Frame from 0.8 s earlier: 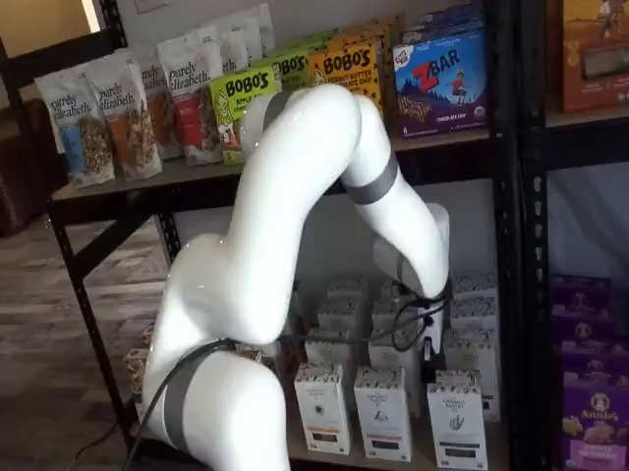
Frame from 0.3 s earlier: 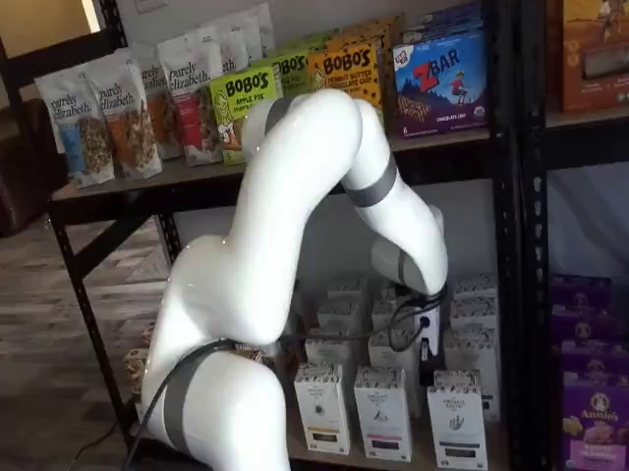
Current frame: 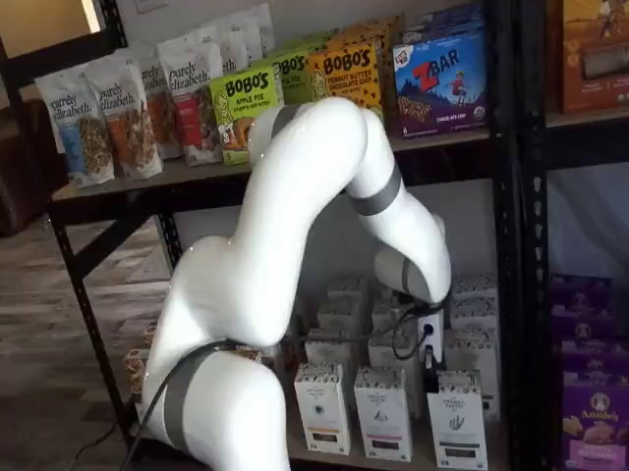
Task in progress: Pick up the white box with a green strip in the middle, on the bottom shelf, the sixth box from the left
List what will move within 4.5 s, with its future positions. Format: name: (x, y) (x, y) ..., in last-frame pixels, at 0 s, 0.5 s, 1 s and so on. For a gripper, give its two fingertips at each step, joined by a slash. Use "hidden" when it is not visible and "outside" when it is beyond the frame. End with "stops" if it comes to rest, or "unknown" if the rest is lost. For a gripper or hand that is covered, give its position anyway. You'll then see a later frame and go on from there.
white box with green strip: (457, 422) (457, 422) (457, 422) (457, 422) (457, 422) (457, 422) (457, 422) (456, 422) (451, 425) (428, 429)
gripper: (432, 388)/(433, 354) (440, 395)/(441, 360) (444, 400)/(445, 366) (448, 406)/(449, 374) (447, 410)/(448, 378) (446, 410)/(447, 382) (447, 407)/(448, 382) (446, 404)/(447, 386) (441, 407)/(441, 388) (416, 410)/(417, 390)

